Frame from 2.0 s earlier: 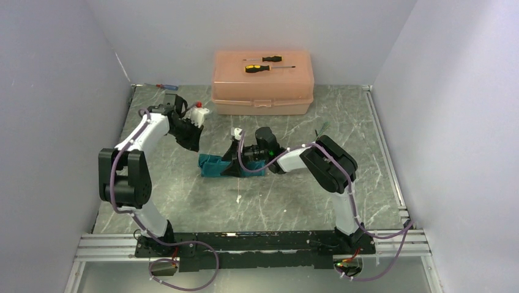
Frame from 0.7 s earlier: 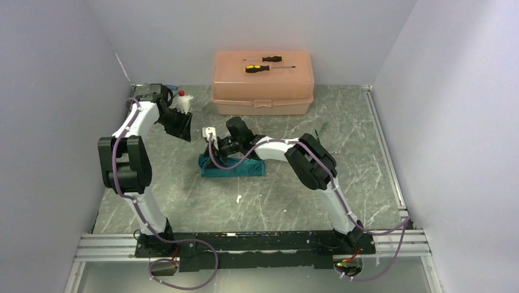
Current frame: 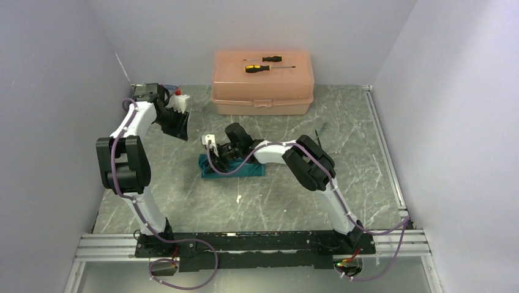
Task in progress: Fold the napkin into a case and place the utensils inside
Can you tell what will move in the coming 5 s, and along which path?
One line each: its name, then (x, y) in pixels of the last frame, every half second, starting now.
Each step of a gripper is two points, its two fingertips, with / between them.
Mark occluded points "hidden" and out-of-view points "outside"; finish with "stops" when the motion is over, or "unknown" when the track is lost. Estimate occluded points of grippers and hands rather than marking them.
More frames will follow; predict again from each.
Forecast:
robot's left gripper: (183, 138)/(188, 139) (186, 140)/(190, 141) (204, 149)/(207, 150) (209, 154)/(211, 155) (210, 152)/(213, 154) (197, 134)/(206, 139) (200, 137)/(211, 149) (215, 145)/(220, 154) (213, 155)/(216, 161) stops
robot's right gripper: (206, 173)/(206, 167) (208, 166)/(208, 166) (212, 163)/(212, 163) (215, 162)/(215, 162) stops

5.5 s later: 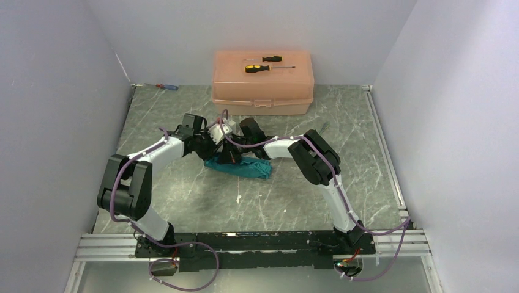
robot's left gripper: (213, 151)/(215, 155) (213, 156)/(214, 157) (214, 156)/(214, 156) (214, 154)/(214, 154) (214, 154)/(214, 154) (215, 155)/(215, 155) (213, 159)/(213, 159) (210, 163)/(210, 163) stops
robot's right gripper: (217, 163)/(217, 162) (217, 163)/(217, 163) (218, 163)/(218, 163) (218, 162)/(218, 162) (219, 155)/(219, 155) (217, 159)/(217, 159) (215, 156)/(215, 156) (217, 153)/(219, 152) (237, 157)/(237, 157) (252, 168)/(256, 164) (251, 180)/(261, 166)

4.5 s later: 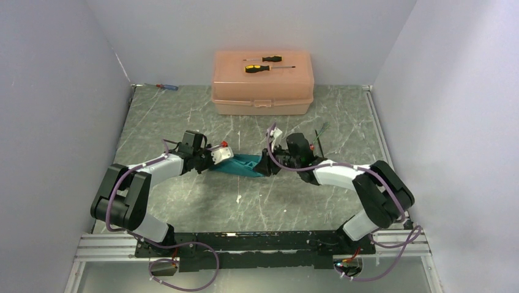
robot's left gripper: (210, 163)/(210, 163) (210, 163)/(210, 163) (211, 163)/(211, 163) (211, 162)/(211, 162) (212, 156)/(212, 156) (208, 158)/(211, 163) (211, 149)/(215, 156) (224, 165)/(226, 169) (220, 161)/(222, 164) (218, 163)/(219, 165) (217, 165)/(217, 165)
robot's right gripper: (253, 169)/(257, 165) (251, 180)/(260, 167) (253, 168)/(254, 167) (252, 163)/(252, 163) (252, 163)/(252, 163) (252, 163)/(252, 163) (252, 163)/(252, 163) (252, 163)/(252, 163) (252, 164)/(252, 164) (252, 158)/(256, 156) (231, 159)/(231, 159)

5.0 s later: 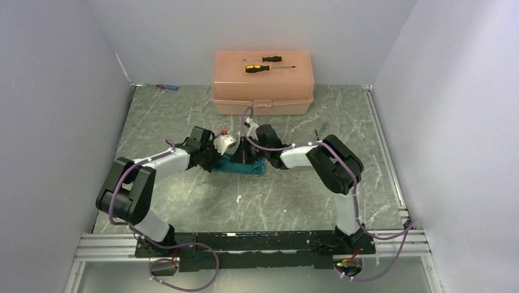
robot's left gripper: (217, 165)/(217, 165) (216, 165)/(216, 165) (214, 163)/(214, 163) (210, 152)/(213, 155) (200, 150)/(205, 154) (198, 146)/(201, 149) (204, 151)/(206, 153) (204, 154)/(205, 155) (201, 148)/(206, 151) (198, 145)/(202, 148) (205, 156)/(208, 158)
robot's right gripper: (230, 160)/(230, 160) (228, 159)/(228, 159) (215, 154)/(215, 154) (216, 162)/(216, 162) (219, 161)/(219, 161) (219, 160)/(219, 160) (219, 160)/(219, 160) (217, 156)/(217, 156) (210, 155)/(210, 155) (213, 160)/(213, 160) (213, 160)/(213, 160)

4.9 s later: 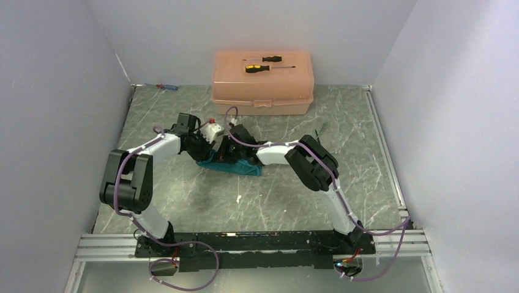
robot's left gripper: (205, 155)/(208, 158) (206, 155)/(206, 155) (206, 154)/(206, 154) (204, 156)/(206, 158) (203, 156)/(203, 156) (205, 148)/(205, 148) (203, 156)/(205, 158) (205, 156)/(205, 156) (206, 149)/(206, 149) (202, 155)/(206, 160) (203, 156)/(203, 156)

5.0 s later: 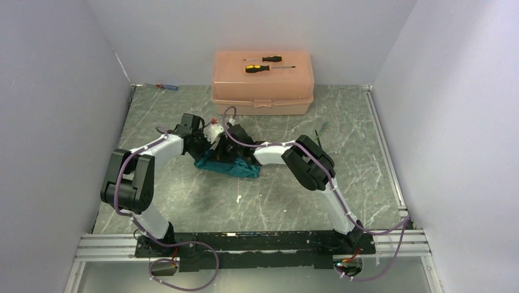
robot's left gripper: (203, 155)/(203, 155) (206, 151)/(206, 151) (204, 155)/(204, 155) (202, 164)/(202, 164) (202, 164)/(202, 164) (201, 164)/(201, 164) (201, 164)/(201, 164) (200, 164)/(200, 164) (194, 151)/(202, 159) (191, 150)/(195, 166) (197, 146)/(196, 166)
robot's right gripper: (210, 160)/(210, 160) (207, 158)/(207, 158) (204, 155)/(204, 155) (205, 153)/(205, 153) (210, 151)/(211, 151) (210, 144)/(211, 144) (201, 142)/(201, 142) (200, 156)/(200, 156) stops

